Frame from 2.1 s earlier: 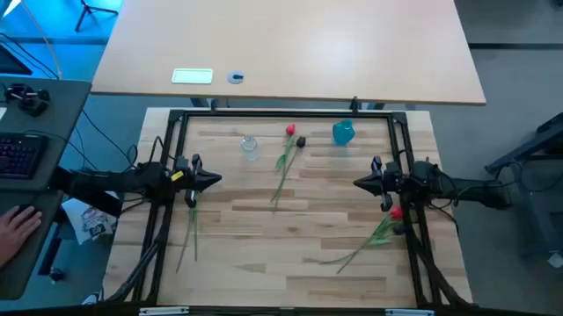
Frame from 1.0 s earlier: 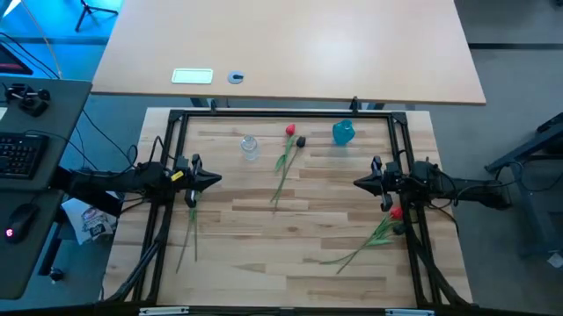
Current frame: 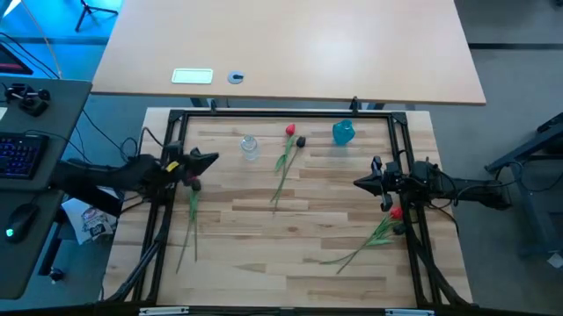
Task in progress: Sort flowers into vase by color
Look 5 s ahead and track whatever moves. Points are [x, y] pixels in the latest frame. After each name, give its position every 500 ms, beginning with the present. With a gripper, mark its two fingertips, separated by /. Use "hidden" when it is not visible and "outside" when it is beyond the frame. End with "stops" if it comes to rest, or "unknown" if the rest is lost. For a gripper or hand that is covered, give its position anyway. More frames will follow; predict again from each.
red tulip with green leaves: [283, 162] [283, 162] [283, 162] [283, 162] [282, 160] [282, 157] [282, 126] [263, 86] [239, 87] [241, 86] [233, 84]
robot's left gripper: [221, 155]/[220, 156] [279, 150]/[285, 154] [288, 150]/[294, 154] [285, 151]/[292, 155] [284, 155]/[290, 158] [286, 156]/[289, 157] [290, 126]/[291, 126] [258, 88]/[258, 88] [242, 91]/[242, 91] [248, 89]/[248, 89] [236, 86]/[236, 86]

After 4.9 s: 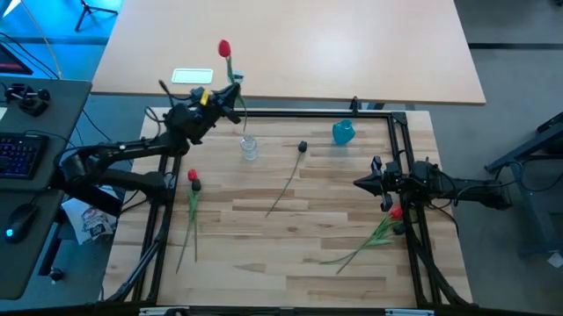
red tulip with green leaves: [234, 83] [230, 92] [229, 93] [239, 100] [248, 109] [259, 119] stops
robot's left gripper: [238, 84]/[238, 84] [234, 96]/[234, 96] [235, 97]/[235, 97] [242, 100]/[242, 100] [245, 110]/[249, 113] [229, 123]/[234, 127] [219, 141]/[224, 146] [213, 179]/[219, 184] [189, 218]/[197, 223] [183, 217]/[191, 222] [188, 219]/[193, 222]

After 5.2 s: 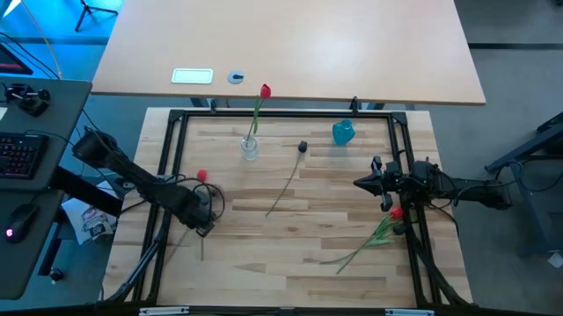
black tulip with green leaves: [193, 221] [201, 200] [229, 185] [260, 189] [271, 184] [281, 178] [285, 150] [285, 130] [289, 128] [296, 128] [297, 125]
robot's left gripper: [193, 222]/[193, 223] [205, 199]/[205, 200] [225, 187]/[225, 187] [276, 207]/[276, 207] [280, 199]/[280, 199] [285, 187]/[285, 187] [288, 153]/[288, 153] [289, 140]/[289, 140] [294, 138]/[294, 138] [301, 135]/[301, 135] [301, 129]/[301, 129]
robot's right gripper: [354, 183]/[354, 183] [354, 183]/[354, 183] [354, 183]/[354, 183] [354, 183]/[354, 183] [354, 183]/[354, 183] [381, 141]/[381, 141] [329, 129]/[329, 129] [297, 139]/[300, 130] [291, 136]/[294, 126] [294, 134]/[295, 126] [294, 131]/[295, 125]

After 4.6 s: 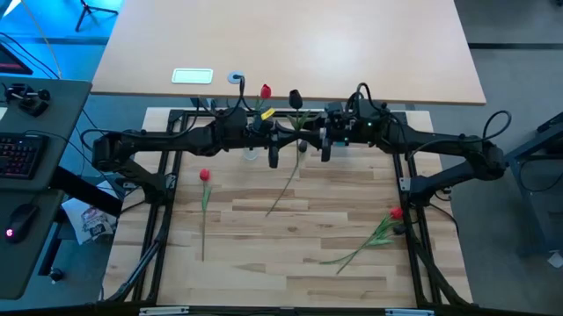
black tulip with green leaves: [297, 128] [297, 125] [305, 116] [322, 107] [355, 106] [353, 109] [352, 111] [352, 112] [348, 111] [341, 109] [339, 108]
robot's left gripper: [301, 134]/[301, 134] [301, 129]/[301, 129] [301, 128]/[302, 130] [281, 131]/[283, 140] [260, 126]/[263, 132] [259, 123]/[262, 128] [248, 118]/[250, 124] [238, 116]/[239, 122] [240, 121]/[242, 127] stops
robot's right gripper: [294, 133]/[295, 126] [294, 131]/[295, 124] [295, 127]/[295, 126] [322, 111]/[322, 111] [358, 104]/[358, 104] [355, 92]/[355, 92] [351, 101]/[352, 100] [351, 120]/[363, 114] [363, 141]/[374, 134] [342, 174]/[352, 171] [322, 179]/[334, 177]

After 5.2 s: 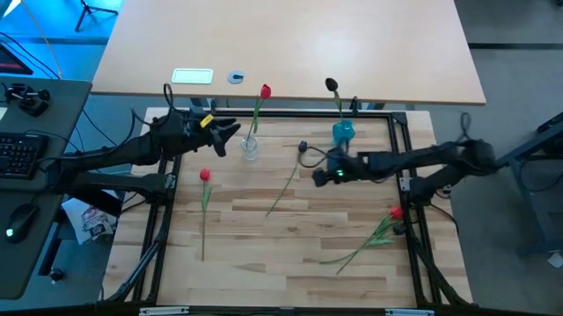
black tulip with bare stem: [289, 176] [289, 176] [289, 176] [294, 172] [314, 153] [334, 135] [355, 116] [361, 98] [359, 94] [354, 101] [357, 103]
robot's left gripper: [236, 120]/[240, 124] [231, 133]/[235, 138] [231, 134]/[235, 139] [231, 136]/[235, 141] [230, 134]/[234, 139] [230, 120]/[235, 124] [232, 110]/[236, 114] stops
robot's right gripper: [311, 176]/[324, 174] [289, 174]/[305, 175] [291, 176]/[304, 175] [299, 177]/[300, 176] [306, 172]/[306, 172] [319, 169]/[319, 169] [352, 113]/[352, 113] [366, 89]/[366, 89] [357, 91]/[357, 91] [351, 100]/[354, 98] [355, 113]/[365, 108]

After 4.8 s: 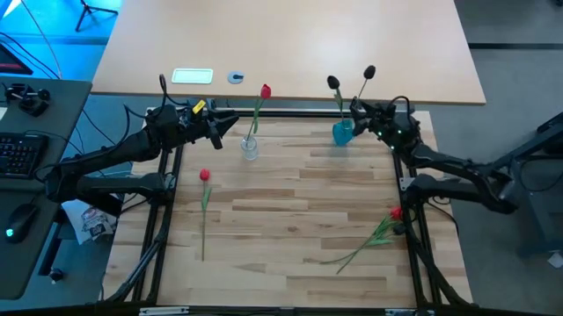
black tulip with green leaves: [368, 244] [368, 244] [368, 244] [368, 244] [368, 244] [368, 244] [368, 244] [368, 244] [367, 243] [365, 241] [340, 197]
robot's left gripper: [235, 112]/[238, 117] [235, 112]/[238, 117] [235, 112]/[238, 117] [232, 108]/[236, 112] [228, 101]/[233, 107] [227, 99]/[232, 105] [227, 99]/[232, 105] [234, 105]/[237, 111] [248, 123]/[251, 131] [235, 101]/[237, 111] [236, 108]/[239, 119]
robot's right gripper: [351, 107]/[360, 103] [346, 135]/[350, 131] [333, 206]/[334, 204] [340, 240]/[347, 245] [339, 257]/[350, 259] [361, 253]/[368, 242] [373, 257]/[371, 242] [370, 252]/[369, 242] [369, 251]/[368, 245] [366, 248]/[366, 248] [334, 187]/[334, 187]

